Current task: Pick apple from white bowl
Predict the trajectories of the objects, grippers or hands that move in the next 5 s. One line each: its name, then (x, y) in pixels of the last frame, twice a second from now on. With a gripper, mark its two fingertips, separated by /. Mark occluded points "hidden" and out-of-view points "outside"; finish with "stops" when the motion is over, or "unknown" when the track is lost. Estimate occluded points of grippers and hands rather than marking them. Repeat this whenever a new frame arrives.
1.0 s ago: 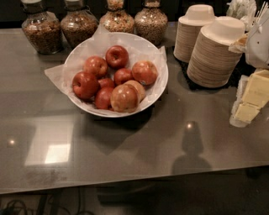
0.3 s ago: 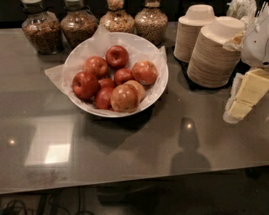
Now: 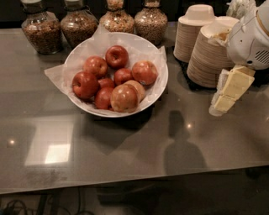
robot gripper with yellow fingers: (214, 113)/(209, 41) (212, 111)/(207, 41) (201, 105)/(194, 39) (188, 100)/(179, 37) (181, 97)/(172, 38) (171, 88)/(164, 47) (165, 80)/(158, 50) (158, 77)/(151, 51) (152, 83)/(144, 48) (151, 85)/(142, 53) (150, 86)/(141, 56)

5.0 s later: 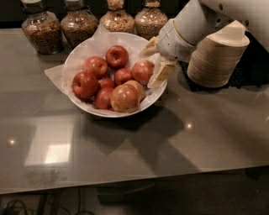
red apple with sticker: (144, 72) (144, 71) (144, 72) (143, 72) (143, 72) (143, 71) (143, 62) (141, 51) (140, 47) (136, 59) (131, 70)
brown and yellow snack bag: hidden hidden hidden hidden hidden hidden (6, 68) (6, 63) stops
robot gripper with yellow fingers: (150, 86)/(141, 56) (149, 89)/(140, 59) (148, 89)/(139, 61) (147, 88)/(139, 63) (147, 87)/(139, 62) (147, 86)/(139, 62) (148, 79)/(137, 52) (143, 68)/(136, 39) (140, 67)/(134, 34) (136, 78)/(129, 45) (132, 89)/(124, 55)

